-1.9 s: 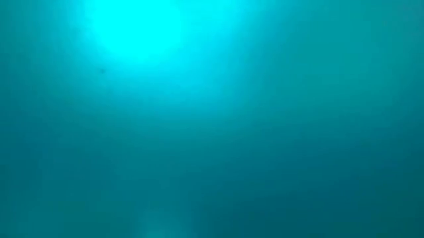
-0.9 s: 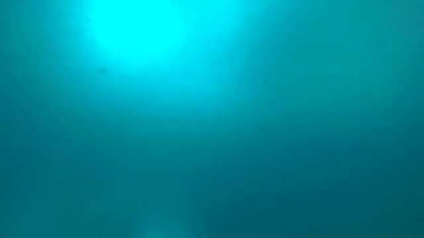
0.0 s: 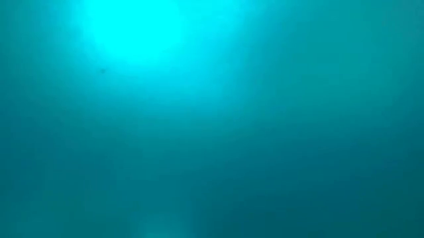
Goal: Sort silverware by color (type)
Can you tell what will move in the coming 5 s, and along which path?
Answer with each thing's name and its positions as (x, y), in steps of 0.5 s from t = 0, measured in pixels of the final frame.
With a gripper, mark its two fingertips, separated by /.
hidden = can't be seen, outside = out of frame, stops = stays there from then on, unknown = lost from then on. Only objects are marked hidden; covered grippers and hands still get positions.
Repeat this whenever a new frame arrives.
robot's left gripper: outside outside outside outside outside outside outside outside outside outside (85, 66)/(83, 63)

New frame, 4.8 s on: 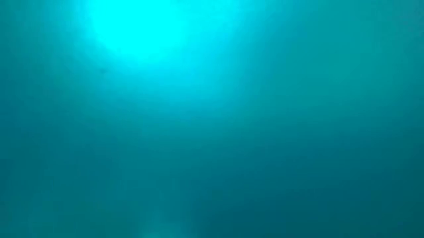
robot's left gripper: (73, 80)/(71, 77) (93, 40)/(91, 36) (111, 37)/(111, 36) (90, 63)/(90, 62) (117, 15)/(118, 9) (101, 16)/(101, 11) (99, 34)/(97, 27) (113, 14)/(110, 5) (115, 4)/outside outside outside
robot's right gripper: (253, 128)/(253, 128) (253, 128)/(253, 128) (253, 128)/(253, 128) (253, 128)/(253, 128) (253, 128)/(253, 128) (244, 124)/(245, 124) (239, 116)/(242, 118) (286, 112)/(290, 110) (300, 139)/(305, 139) (305, 158)/(307, 156) (311, 164)/(312, 161)

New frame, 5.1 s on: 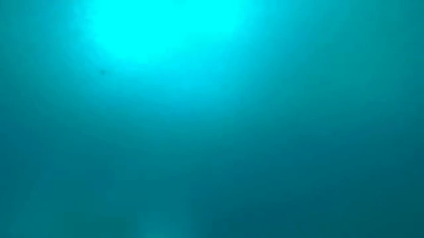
robot's left gripper: outside (115, 0)/outside (115, 0)/outside (115, 1)/outside (114, 2)/outside (114, 3)/outside (114, 5)/outside (113, 9)/(111, 2) (106, 13)/(104, 7) (102, 14)/(100, 7) (102, 14)/(100, 7)
robot's right gripper: (311, 164)/(312, 161) (309, 165)/(310, 163) (310, 166)/(310, 166) (302, 147)/(302, 147) (243, 103)/(243, 103) (222, 109)/(223, 110) (236, 115)/(240, 117) (291, 140)/(297, 139) (319, 160)/(326, 157) (319, 166)/(326, 164) (319, 167)/(322, 166)

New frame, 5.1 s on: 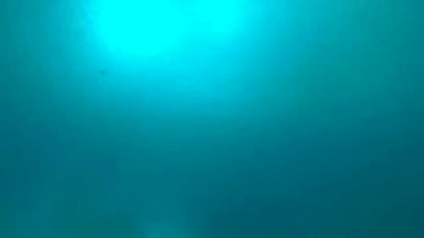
robot's right gripper: (319, 167)/(322, 167) (304, 151)/(304, 151) (274, 95)/(274, 95) (301, 53)/(301, 53) (293, 26)/(287, 41) (372, 120)/(371, 124) (409, 173)/(407, 172) (410, 187)/(409, 186) (395, 181)/(395, 181) (260, 93)/(260, 93) (237, 85)/(237, 85)

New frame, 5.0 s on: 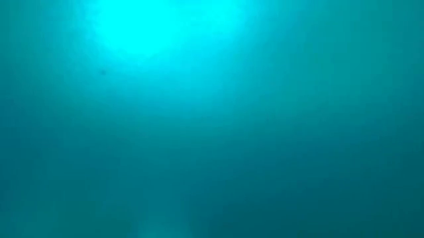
robot's right gripper: (237, 85)/(237, 85) (232, 100)/(234, 100) (273, 99)/(277, 104) (335, 115)/(339, 121) outside outside outside outside (388, 140)/(388, 140) (324, 103)/(324, 103) (280, 98)/(280, 98)

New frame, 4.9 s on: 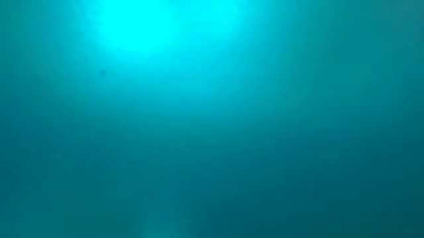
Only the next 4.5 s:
robot's right gripper: (287, 100)/(287, 100) (265, 96)/(265, 96) (263, 100)/(263, 100) (277, 112)/(276, 112) (261, 145)/(257, 140) (260, 158)/(257, 154) (258, 170)/(253, 168) (261, 170)/(261, 170) (246, 157)/(246, 157) (207, 114)/(207, 114)

